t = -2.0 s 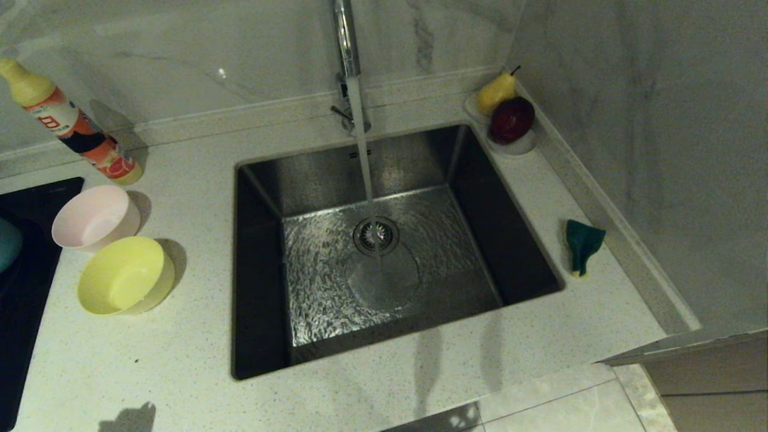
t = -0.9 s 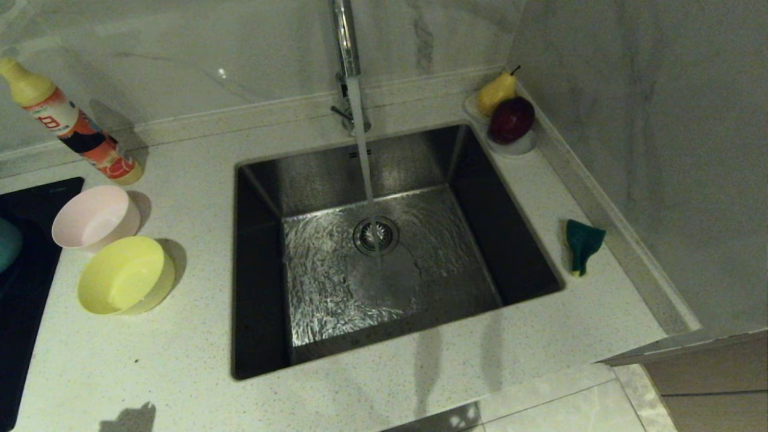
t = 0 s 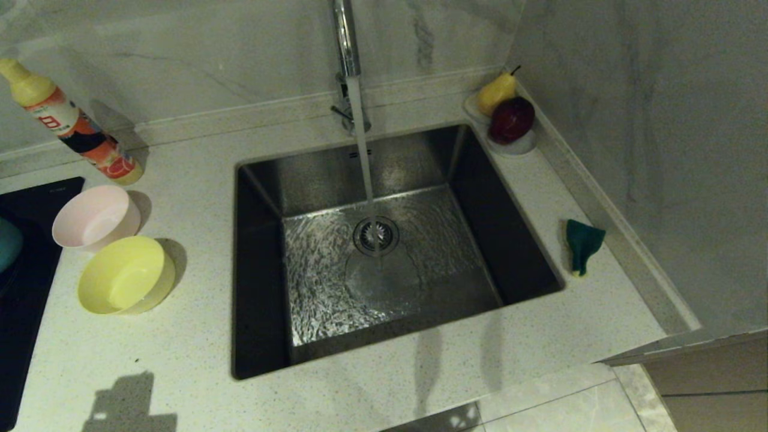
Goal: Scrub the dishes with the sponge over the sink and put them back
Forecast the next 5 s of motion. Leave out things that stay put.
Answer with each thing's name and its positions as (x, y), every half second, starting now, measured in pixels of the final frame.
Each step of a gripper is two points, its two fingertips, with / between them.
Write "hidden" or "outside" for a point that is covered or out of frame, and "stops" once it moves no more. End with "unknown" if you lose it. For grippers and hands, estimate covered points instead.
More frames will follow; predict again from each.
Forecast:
robot's left gripper: outside outside (167, 84)/(168, 83) (276, 102)/(277, 101) (317, 120)/(317, 119) (337, 126)/(337, 126) (348, 131)/(348, 131) (341, 117)/(341, 117) (332, 119)/(333, 119) (324, 116)/(325, 116) (328, 110)/(329, 110)

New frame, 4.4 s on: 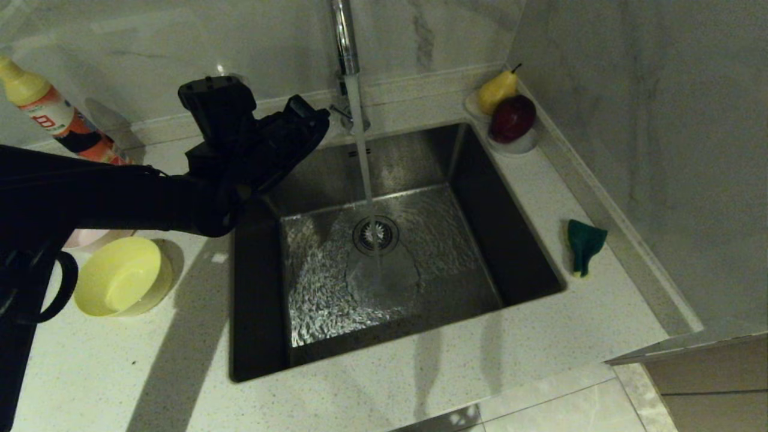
robot's left gripper: (324, 114)/(324, 114) (329, 113)/(329, 112) (333, 95)/(333, 95) (341, 106)/(341, 105) (342, 112)/(343, 112) (331, 109)/(331, 109) (319, 107)/(320, 106) (291, 84)/(291, 84) (173, 91)/(174, 90) outside outside

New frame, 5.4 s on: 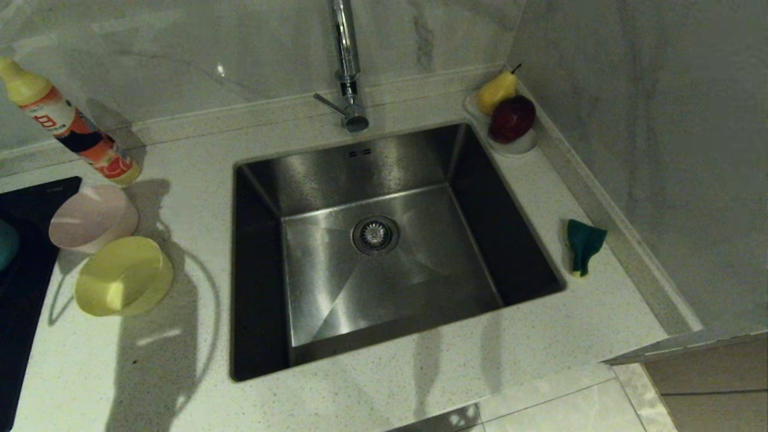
pink bowl: (95, 218) (95, 218) (95, 218) (95, 218) (95, 218) (95, 218) (95, 218) (95, 218) (97, 217) (76, 202) (53, 188)
robot's left gripper: outside outside outside outside (22, 223)/(48, 203) (49, 249)/(88, 212) (54, 260)/(98, 217) (57, 265)/(101, 220) (73, 250)/(88, 235) (58, 228)/(59, 227) (35, 218)/(36, 217)

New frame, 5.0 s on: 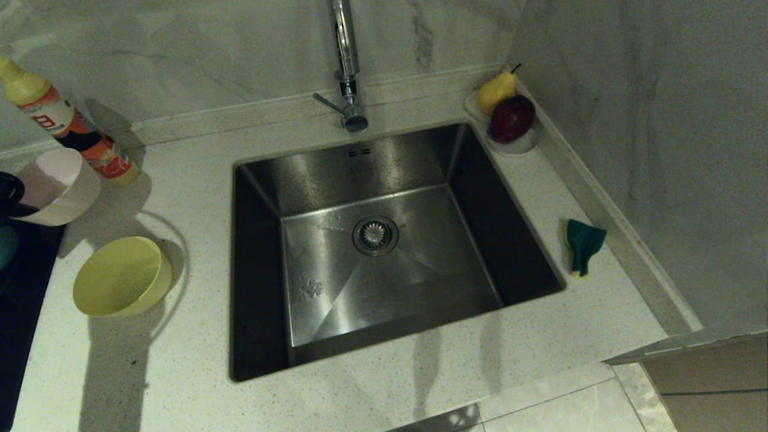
pink bowl: (53, 188) (52, 219) (70, 256) (78, 266) (82, 272) (88, 265) (94, 260) (108, 275) stops
robot's left gripper: (35, 218)/(36, 217) (32, 245)/(33, 244) (49, 283)/(51, 282) (55, 291)/(57, 290) (57, 297)/(59, 296) (62, 288)/(64, 287) (70, 284)/(72, 283) (58, 290)/(77, 275) (31, 280)/(77, 242) outside/(36, 214) outside

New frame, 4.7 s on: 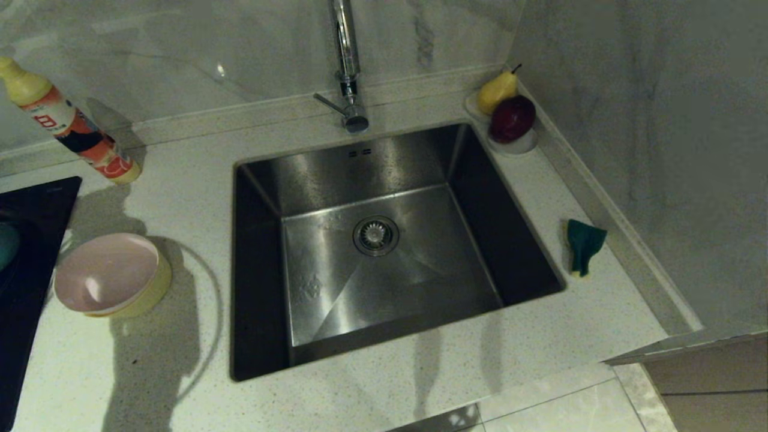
robot's left gripper: outside/(7, 220) outside outside outside outside outside outside outside outside outside outside

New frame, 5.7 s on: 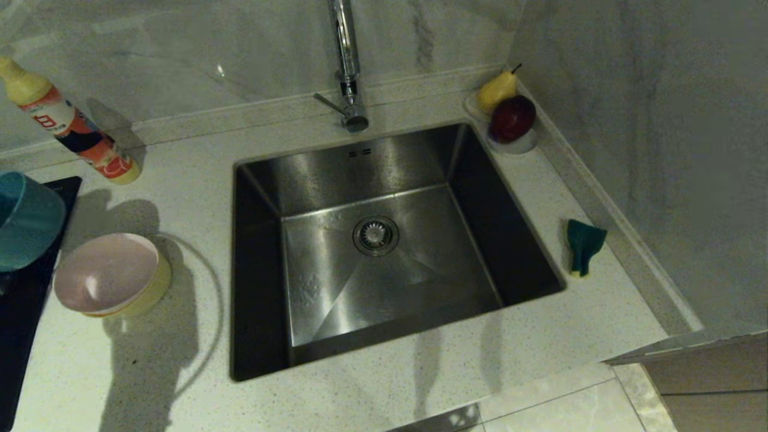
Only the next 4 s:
teal bowl: (12, 222) (57, 251) (72, 273) (81, 281) (83, 275) (85, 271) (87, 269) (90, 266) (113, 275)
robot's left gripper: outside (38, 284)/(40, 282) (42, 302)/(44, 300) (51, 317)/(53, 316) (51, 302)/(53, 300) (69, 305)/(70, 303) (63, 304)/(65, 302) (63, 296)/(65, 294) (61, 304)/(76, 289)

